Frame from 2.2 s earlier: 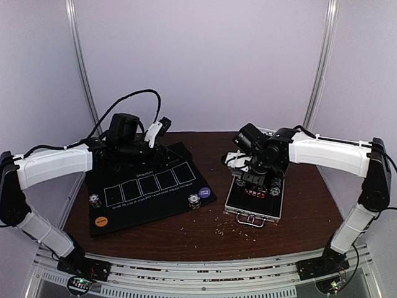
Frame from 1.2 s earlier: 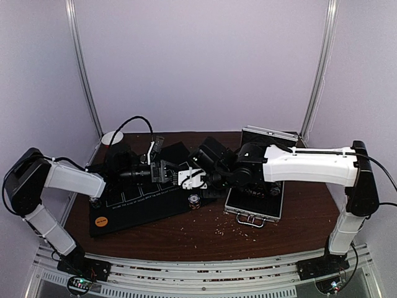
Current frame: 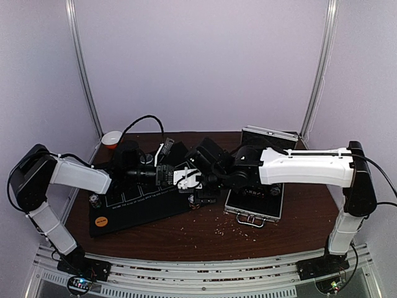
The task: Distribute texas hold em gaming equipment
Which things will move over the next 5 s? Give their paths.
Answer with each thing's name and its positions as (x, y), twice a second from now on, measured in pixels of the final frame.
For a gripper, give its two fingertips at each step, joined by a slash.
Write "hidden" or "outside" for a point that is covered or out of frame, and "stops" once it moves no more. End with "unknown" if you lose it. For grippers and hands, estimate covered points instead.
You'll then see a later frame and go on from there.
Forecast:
deck of blue-backed cards: (190, 186) (195, 188) (194, 188) (195, 186) (195, 184) (196, 183) (196, 181) (197, 179) stops
blue-backed playing card: hidden (191, 188) (190, 188) (190, 186) (188, 184) (186, 182) (185, 181) (185, 178) (186, 176) stops
left gripper: (189, 175)/(187, 180) (186, 179)/(184, 185) (185, 178)/(184, 186) (185, 177)/(183, 186) (183, 175)/(181, 185) (182, 174)/(178, 183) (182, 172)/(179, 182) (185, 169)/(182, 178) (181, 157)/(179, 163) (177, 156)/(176, 159) (178, 165)/(177, 169)
right gripper: (171, 178)/(181, 189) (181, 177)/(188, 190) (180, 178)/(187, 191) (180, 177)/(187, 189) (181, 175)/(188, 187) (182, 173)/(189, 186) (182, 171)/(189, 184) (183, 169)/(189, 182) stops

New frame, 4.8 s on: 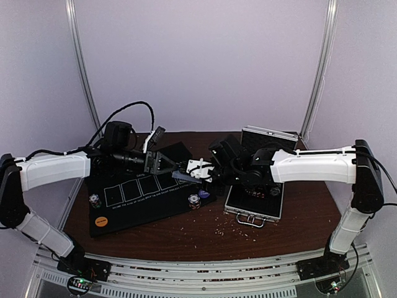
blue-backed playing card: (187, 175) (187, 174) (184, 169) (176, 160) (144, 188) (124, 210) (118, 217) (116, 222) (118, 225) stops
left gripper: (178, 165)/(177, 169) (178, 165)/(177, 169) (174, 161)/(173, 163) (166, 153)/(166, 154) (137, 179)/(136, 181) (115, 204)/(114, 207) (109, 215)/(108, 217) (107, 221)/(106, 224) (108, 225)/(107, 228) (101, 204)/(97, 213) (131, 174)/(129, 179)
right gripper: (183, 167)/(189, 179) (183, 166)/(189, 179) (185, 165)/(190, 178) (188, 165)/(191, 178) (193, 163)/(195, 176) (196, 165)/(197, 177) (195, 165)/(196, 177) stops

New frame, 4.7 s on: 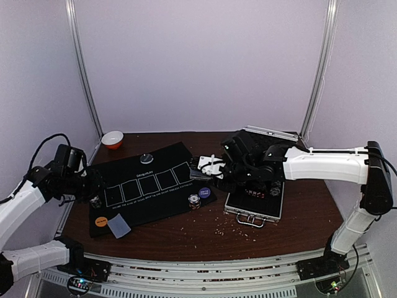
deck of blue-backed cards: (203, 173) (201, 173) (196, 175) (192, 177) (192, 177) (192, 178) (192, 178) (192, 178) (193, 177) (195, 177) (199, 176)
blue-backed playing card: (202, 171) (200, 171) (195, 174) (192, 175) (189, 176) (188, 177) (187, 177) (186, 177) (184, 174) (179, 168) (163, 157)
left gripper: (107, 184)/(103, 191) (155, 164)/(153, 168) (170, 163)/(169, 166) (178, 164)/(177, 167) (179, 167)/(177, 173) (178, 169)/(176, 175) (176, 169)/(175, 173) (178, 169)/(176, 174) (175, 167)/(174, 170) (169, 161)/(168, 163) (154, 151)/(154, 153)
right gripper: (194, 163)/(195, 176) (192, 163)/(192, 176) (186, 165)/(188, 178) (182, 167)/(184, 179) (181, 168)/(184, 180) (181, 169)/(184, 180) (181, 169)/(184, 181) (181, 169)/(184, 181) (183, 168)/(185, 180) (185, 168)/(187, 179) (190, 167)/(191, 179)

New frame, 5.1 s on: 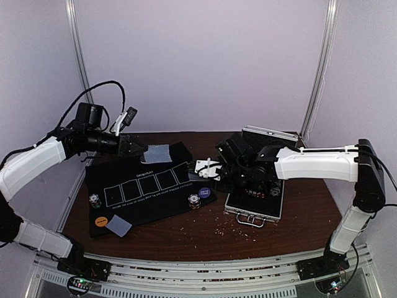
deck of blue-backed cards: (201, 176) (210, 173) (213, 173) (213, 173) (214, 172) (206, 173) (198, 176) (196, 177) stops
blue-backed playing card: (156, 154) (178, 209) (194, 229) (198, 226) stops
blue-backed playing card: (200, 174) (209, 171) (212, 172) (212, 172) (213, 170) (205, 171) (197, 174) (196, 175) stops
left gripper: (148, 148)/(148, 150) (173, 198)/(171, 201) (191, 218)/(188, 220) (191, 206)/(183, 209) (180, 189)/(172, 193) (181, 157)/(178, 161) (188, 151)/(186, 154) (190, 159)/(188, 163) (186, 158)/(184, 162) (183, 161)/(181, 165) (183, 164)/(181, 169)
right gripper: (192, 166)/(193, 178) (201, 163)/(202, 175) (205, 164)/(205, 176) (205, 163)/(206, 175) (205, 162)/(206, 174) (197, 163)/(198, 175) (188, 166)/(190, 178) (187, 168)/(188, 180) stops

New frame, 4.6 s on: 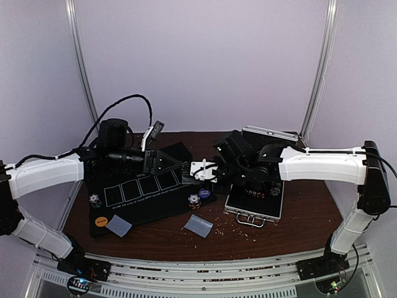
blue-backed playing card: (195, 176) (193, 177) (191, 177) (190, 178) (186, 175) (171, 175) (148, 189) (129, 214) (123, 221) (122, 220) (127, 220)
left gripper: (182, 163)/(181, 166) (183, 165)/(181, 170) (183, 168)/(180, 174) (183, 170)/(180, 177) (178, 168)/(176, 173) (163, 168)/(162, 171) (141, 182)/(139, 184) (125, 205)/(122, 206) (120, 212)/(118, 213) (119, 211)/(116, 212) (122, 211)/(119, 212)

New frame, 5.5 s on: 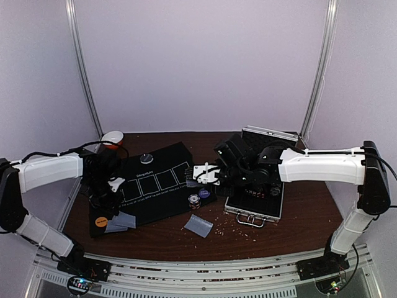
deck of blue-backed cards: (199, 181) (199, 181) (199, 181) (199, 180) (198, 180) (197, 177) (197, 176) (197, 176) (197, 176) (200, 174) (205, 169)
blue-backed playing card: (198, 179) (198, 179) (198, 179) (198, 179) (198, 179) (195, 176) (194, 176) (190, 175) (185, 172) (180, 183) (178, 209)
left gripper: (118, 212)/(116, 214) (115, 214)/(112, 215) (116, 215)/(110, 218) (128, 186)/(122, 189) (177, 156)/(175, 160) (186, 164)/(184, 169) (191, 169)/(189, 177) (185, 167)/(182, 174) (178, 165)/(177, 169) (174, 177)/(173, 180) (173, 201)/(171, 204)
right gripper: (189, 172)/(191, 183) (189, 172)/(191, 183) (189, 172)/(191, 183) (189, 171)/(190, 183) (188, 170)/(190, 182) (187, 168)/(189, 179) (187, 167)/(189, 179) (187, 167)/(189, 179) (187, 167)/(189, 179) (190, 165)/(192, 176) (196, 160)/(197, 171)

